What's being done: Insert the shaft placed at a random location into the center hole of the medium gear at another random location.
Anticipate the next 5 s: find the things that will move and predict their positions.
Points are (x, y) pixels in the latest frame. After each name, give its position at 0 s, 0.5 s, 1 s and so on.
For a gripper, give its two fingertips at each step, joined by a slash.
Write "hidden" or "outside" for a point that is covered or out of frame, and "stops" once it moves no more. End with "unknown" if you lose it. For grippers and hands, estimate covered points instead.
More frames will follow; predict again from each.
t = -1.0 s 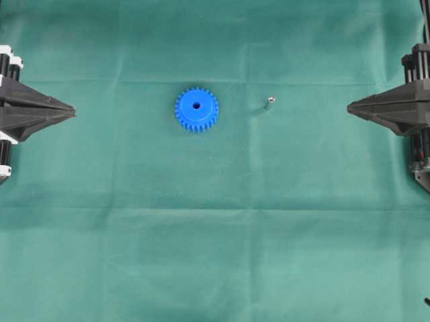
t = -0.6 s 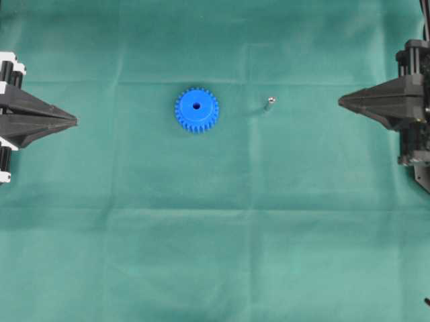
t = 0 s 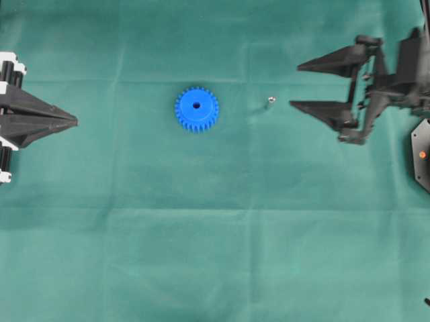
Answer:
small metal shaft: (270, 103) (270, 103) (270, 103) (269, 103) (266, 98) (262, 93) (253, 91) (239, 93) (222, 96) (204, 99) (195, 101)
robot's right gripper: (287, 103)/(294, 64) (268, 111)/(276, 77) (262, 112)/(269, 83) (266, 102)/(268, 96) (263, 98)/(264, 93) (258, 90)/(259, 85) (255, 90)/(257, 84) (223, 96)/(224, 90) (196, 97)/(197, 91) (189, 96)/(190, 90) (189, 101)/(190, 95)

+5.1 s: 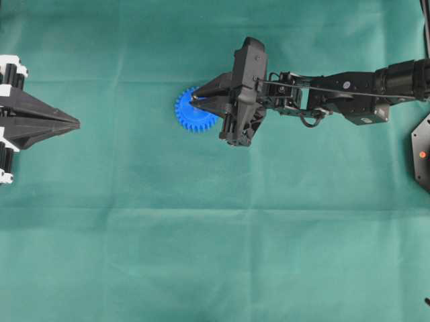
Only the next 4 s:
small metal shaft: (194, 101) (195, 99) (196, 93) (193, 98) (193, 97) (193, 95) (193, 99) (194, 103) (195, 105)
robot's right gripper: (188, 101)/(189, 95) (187, 98)/(189, 92) (189, 92)/(190, 86) (186, 98)/(187, 93) (187, 97)/(188, 91) (186, 94)/(187, 88) (186, 100)/(187, 94) (188, 105)/(190, 100) (189, 106)/(190, 100)

